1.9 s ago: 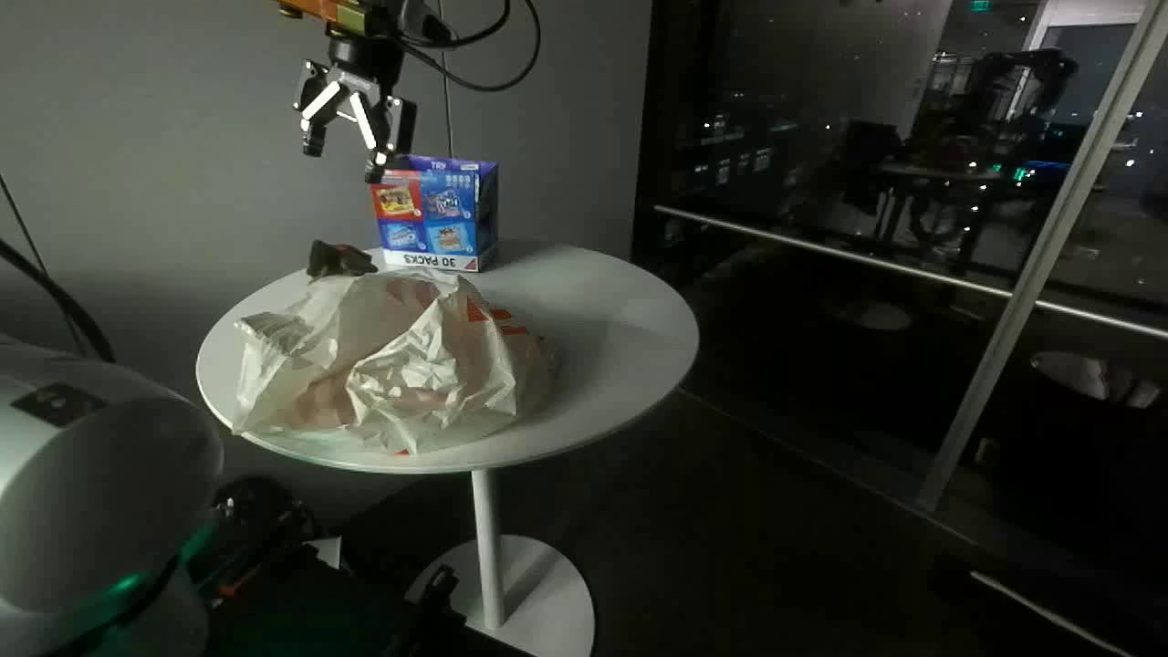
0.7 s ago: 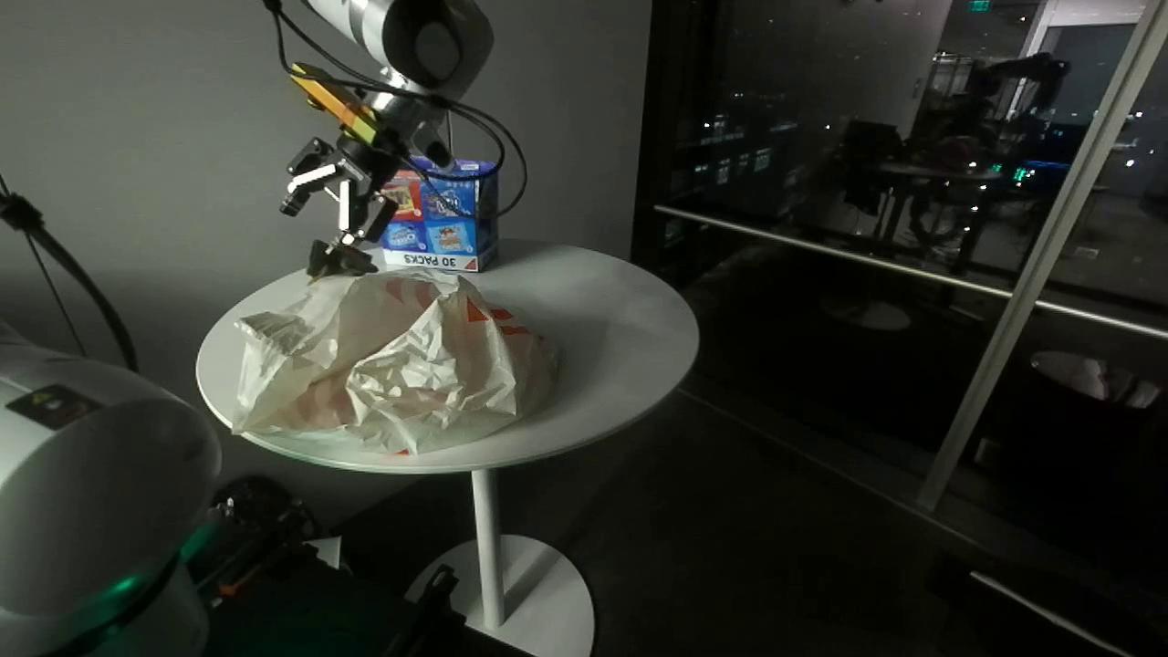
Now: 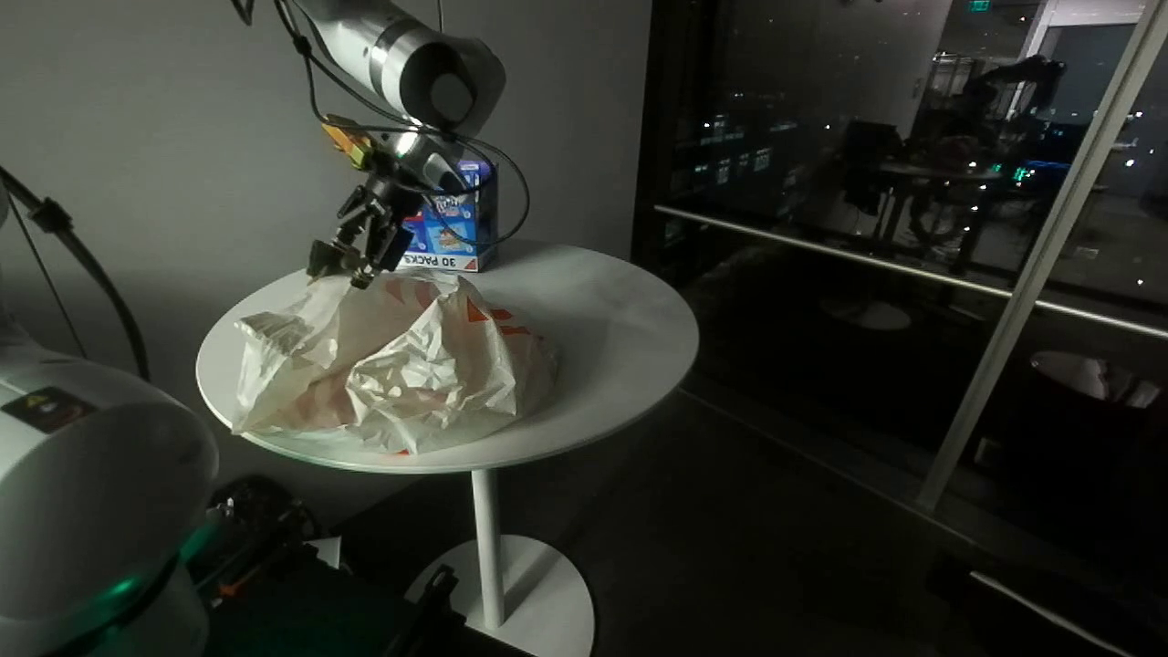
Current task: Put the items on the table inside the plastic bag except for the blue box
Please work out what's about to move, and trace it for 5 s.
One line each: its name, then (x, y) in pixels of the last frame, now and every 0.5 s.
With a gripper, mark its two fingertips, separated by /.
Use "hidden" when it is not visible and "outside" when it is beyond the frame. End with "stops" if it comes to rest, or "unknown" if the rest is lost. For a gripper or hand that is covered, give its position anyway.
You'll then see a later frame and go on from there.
white plastic bag: (394, 363) (401, 361) (414, 356) (439, 342) (469, 323) (476, 318) stops
gripper: (358, 287)/(336, 257) (368, 298)/(354, 281) (381, 294)/(377, 290) (430, 281)/(430, 281) (477, 264)/(477, 263) (476, 257)/(468, 253) (424, 229)/(395, 213) (354, 201)/(303, 180) (305, 223)/(243, 215) (342, 238)/(288, 245) (370, 254)/(322, 265)

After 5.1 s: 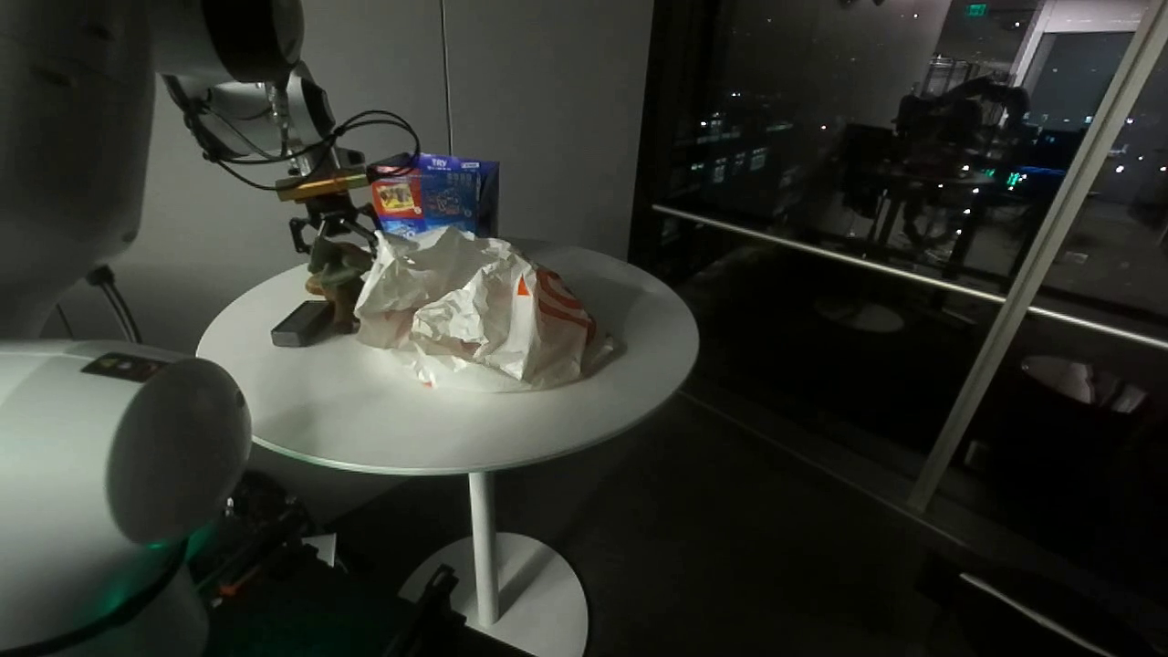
brown and green plush toy: (339, 283) (343, 285) (346, 288) (348, 287) (351, 265) (361, 203) (380, 153) (395, 170) (395, 211) (410, 242) (420, 237)
gripper: (375, 259)/(328, 271) (390, 270)/(344, 282) (392, 285)/(346, 292) (378, 290)/(359, 291) (370, 274)/(363, 273) (358, 199)/(351, 197) (389, 152)/(381, 150) (402, 168)/(395, 169) (389, 217)/(381, 219) (420, 251)/(412, 253) (421, 239)/(414, 241)

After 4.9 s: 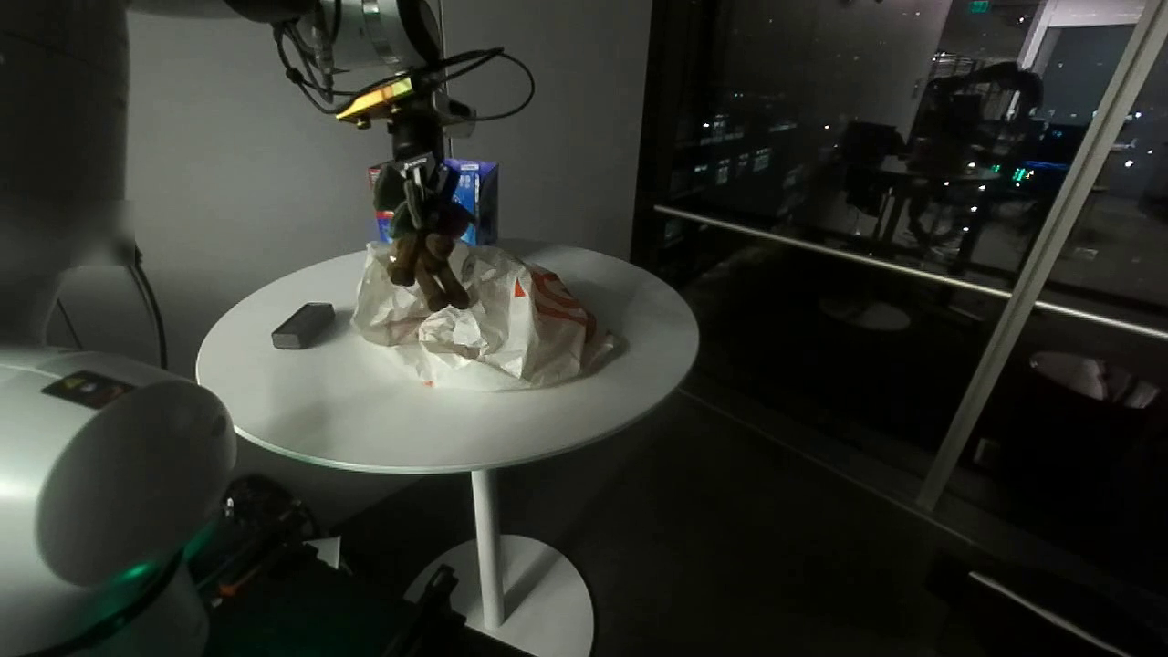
white plastic bag: (482, 318) (484, 320) (491, 321) (505, 320) (519, 316) (533, 310) (542, 308) stops
brown and green plush toy: (425, 234) (407, 246) (405, 258) (429, 270) (446, 277) (457, 278) (462, 281) (467, 288) stops
gripper: (430, 238)/(423, 240) (398, 249)/(391, 248) (402, 266)/(396, 264) (424, 284)/(419, 283) (465, 288)/(460, 288) (474, 284)/(461, 284) (461, 261)/(429, 254) (432, 222)/(391, 206) (379, 243)/(328, 225) (379, 250)/(327, 233) (355, 280)/(303, 264)

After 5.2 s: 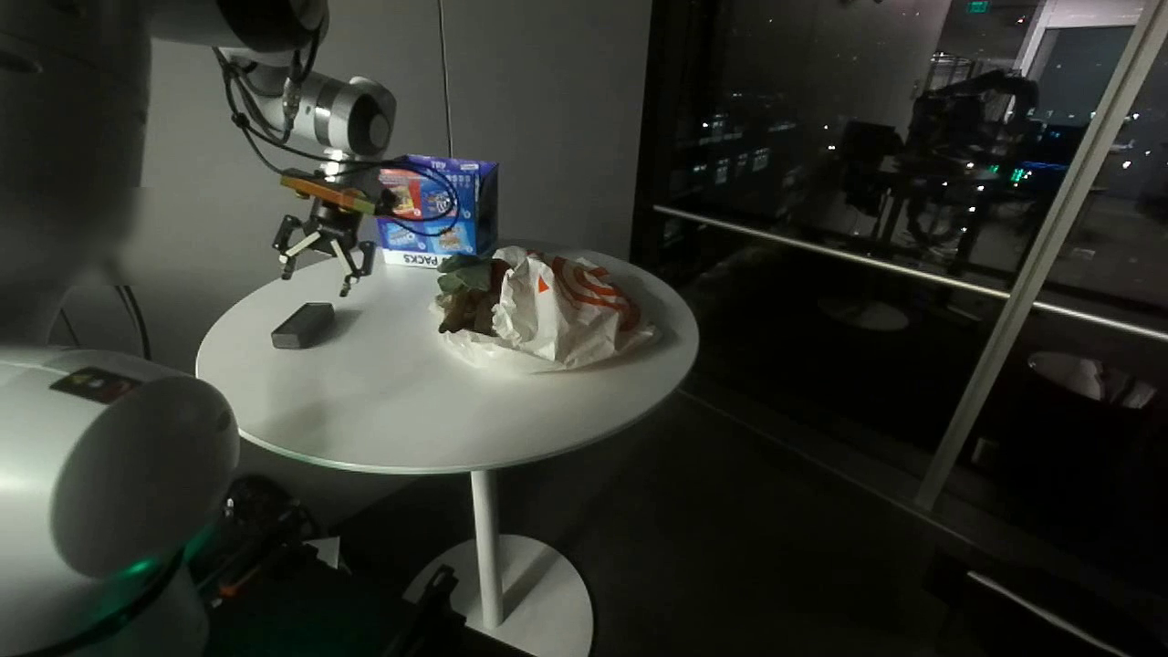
dark gray rectangular block: (303, 325) (303, 325) (303, 325) (327, 320) (351, 315) (375, 310) (381, 308) (398, 302) (426, 295) (444, 293) (453, 287)
gripper: (344, 296)/(291, 281) (340, 324)/(286, 315) (331, 338)/(277, 329) (328, 340)/(294, 335) (336, 325)/(306, 319) (386, 324)/(363, 316) (396, 324)/(379, 312) (387, 323)/(374, 308) (420, 313)/(412, 297) (436, 315)/(421, 299) (449, 309)/(435, 292)

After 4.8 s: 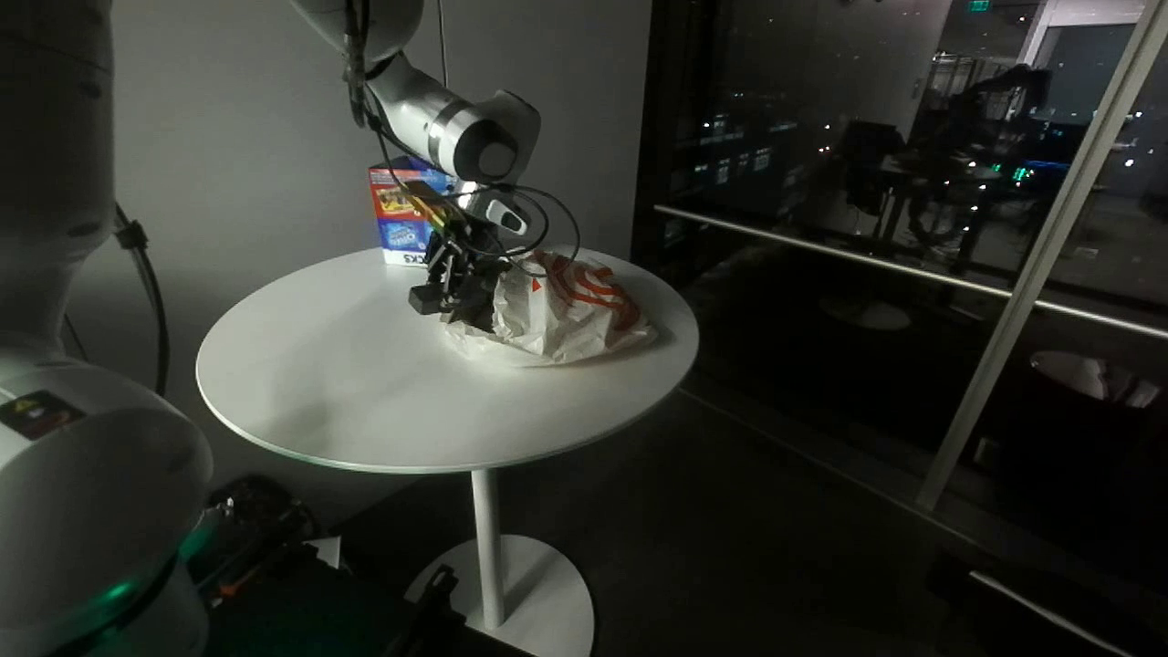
brown and green plush toy: (478, 294) (482, 290) (482, 292) (494, 288) (493, 289) (491, 290) (491, 290) (491, 290) (491, 290) (498, 290) (502, 290)
dark gray rectangular block: (451, 292) (456, 281) (454, 285) (476, 289) (464, 296) (453, 304) (449, 307) (450, 304) (448, 304) (458, 306) (431, 281)
gripper: (446, 314)/(431, 297) (448, 300)/(437, 282) (443, 305)/(435, 285) (467, 305)/(462, 285) (469, 309)/(460, 278) (438, 310)/(424, 278) (434, 312)/(419, 280) (427, 316)/(415, 283) (435, 320)/(430, 286) (464, 331)/(462, 312) (413, 309)/(412, 303)

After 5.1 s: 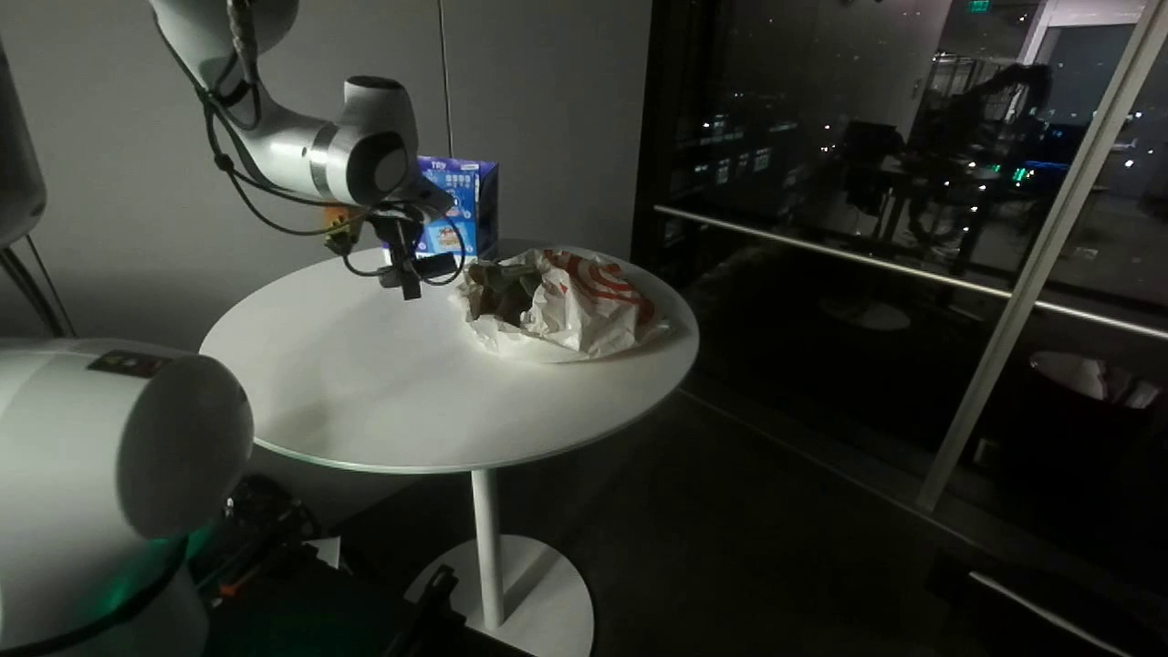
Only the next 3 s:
dark gray rectangular block: (418, 270) (466, 270) (492, 278) (516, 286) (530, 292) stops
gripper: (411, 295)/(410, 290) (457, 298)/(455, 292) (498, 299)/(495, 294) (532, 302)/(520, 287) (543, 293)/(526, 274) (525, 286)/(508, 268) (532, 262)/(511, 247)

